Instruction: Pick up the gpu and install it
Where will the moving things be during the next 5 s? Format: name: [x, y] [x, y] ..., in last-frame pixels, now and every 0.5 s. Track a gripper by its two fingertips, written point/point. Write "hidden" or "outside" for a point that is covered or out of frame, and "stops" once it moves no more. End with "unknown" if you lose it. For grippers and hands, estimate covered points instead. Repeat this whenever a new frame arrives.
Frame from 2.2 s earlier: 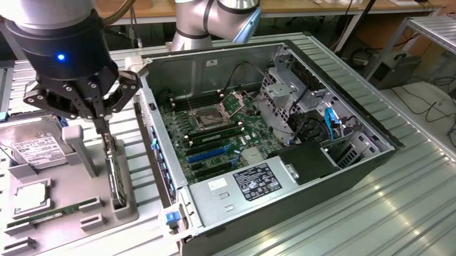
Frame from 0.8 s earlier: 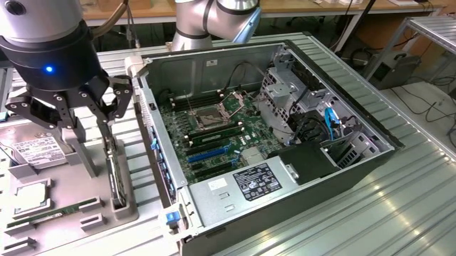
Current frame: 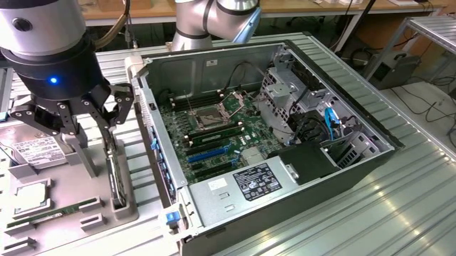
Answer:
gripper: [110, 140]/[87, 145] [112, 146]/[89, 151] [114, 151]/[92, 156] [115, 155]/[93, 159] [116, 158]/[95, 163] [117, 159]/[96, 164] [118, 162]/[98, 166] [119, 164]/[100, 169] [120, 167]/[101, 171] stops

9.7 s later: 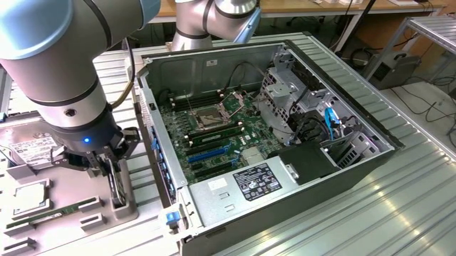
graphics card: [115, 172] [114, 171] [112, 168] [110, 164] [107, 161] [105, 156] [103, 151] [104, 146] [104, 141] [108, 135] [127, 129]
gripper: [116, 170]/[107, 173] [116, 168]/[106, 171] [115, 165]/[105, 168] [113, 161]/[103, 164] [111, 156]/[100, 159] [108, 150]/[97, 153] [106, 144]/[95, 148] [105, 138]/[93, 142] [106, 132]/[93, 135] [114, 122]/[100, 125] [128, 108]/[115, 111]

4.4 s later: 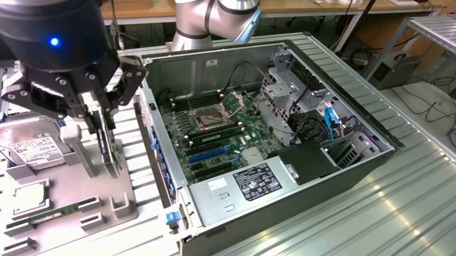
graphics card: [104, 137] [123, 131] [142, 125] [161, 119] [180, 113] [198, 110] [213, 107] [225, 104] [234, 102] [240, 101] [242, 101]
gripper: [111, 124]/[98, 127] [125, 111]/[111, 114] [147, 101]/[134, 104] [166, 98]/[154, 100] [185, 98]/[174, 100] [202, 98]/[191, 100] [218, 97]/[209, 99] [229, 96]/[220, 98] [238, 95]/[229, 97] [244, 95]/[237, 97] [244, 95]/[237, 97]

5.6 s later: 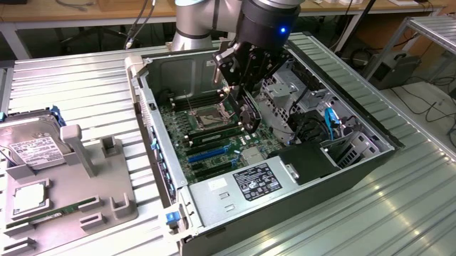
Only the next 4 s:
graphics card: [242, 101] [241, 101] [240, 100] [238, 99] [236, 100] [233, 101] [231, 102] [229, 104] [227, 105]
gripper: [244, 95]/[237, 97] [244, 95]/[237, 97] [244, 95]/[236, 97] [242, 96]/[236, 99] [241, 97]/[235, 101] [240, 99]/[235, 104] [239, 101]/[235, 106] [238, 102]/[235, 108] [237, 104]/[235, 110]

